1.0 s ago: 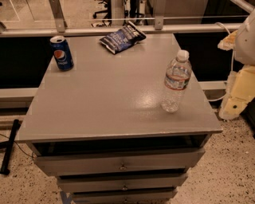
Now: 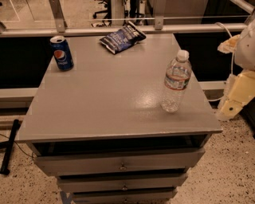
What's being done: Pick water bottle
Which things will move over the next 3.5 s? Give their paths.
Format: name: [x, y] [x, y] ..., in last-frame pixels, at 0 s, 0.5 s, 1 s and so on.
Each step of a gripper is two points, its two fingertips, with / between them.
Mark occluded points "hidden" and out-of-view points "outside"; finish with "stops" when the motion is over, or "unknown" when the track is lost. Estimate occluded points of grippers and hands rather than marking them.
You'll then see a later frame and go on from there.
clear plastic water bottle: [176, 82] [176, 82] [176, 82] [176, 82] [176, 82] [176, 81] [180, 76] [183, 72]
robot gripper: [220, 118]/[219, 49] [211, 116]/[216, 51] [202, 113]/[213, 54] [186, 107]/[202, 57] [171, 100]/[186, 63] [167, 90]/[180, 68] [170, 84]/[182, 67] [173, 80]/[186, 63]

